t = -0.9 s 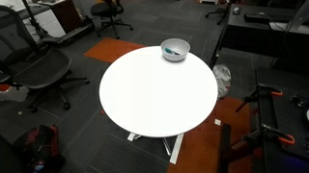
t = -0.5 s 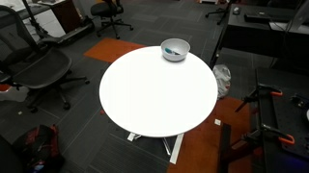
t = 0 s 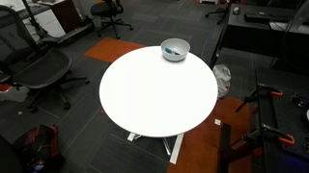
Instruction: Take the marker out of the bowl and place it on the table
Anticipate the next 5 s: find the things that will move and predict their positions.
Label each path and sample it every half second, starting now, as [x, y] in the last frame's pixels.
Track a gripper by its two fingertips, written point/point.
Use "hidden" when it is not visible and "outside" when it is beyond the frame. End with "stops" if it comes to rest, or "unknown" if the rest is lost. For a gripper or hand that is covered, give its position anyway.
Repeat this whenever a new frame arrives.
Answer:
gripper: outside outside/[277, 10] [241, 15]/[231, 32] [215, 25]/[204, 37] [201, 26]/[189, 35] [190, 32]/[179, 40] [185, 32]/[175, 40] [183, 35]/[174, 43] [181, 39]/[172, 47] [179, 43]/[171, 50] [178, 45]/[170, 53]

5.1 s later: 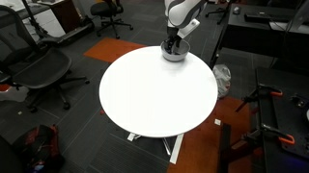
marker with teal cap: [174, 52] [174, 52] [174, 52] [174, 46] [175, 41] [185, 59] [194, 75] [197, 89] [196, 98] [192, 101] [188, 103]
gripper: [178, 47]/[170, 53] [174, 51]/[172, 53] [173, 51]/[171, 52] [170, 40]/[168, 41] [172, 36]/[170, 38] [182, 57]/[180, 59] [193, 72]/[191, 74] [195, 88]/[194, 90] [193, 97]/[191, 100] [188, 98]/[187, 101] [186, 95]/[182, 105]

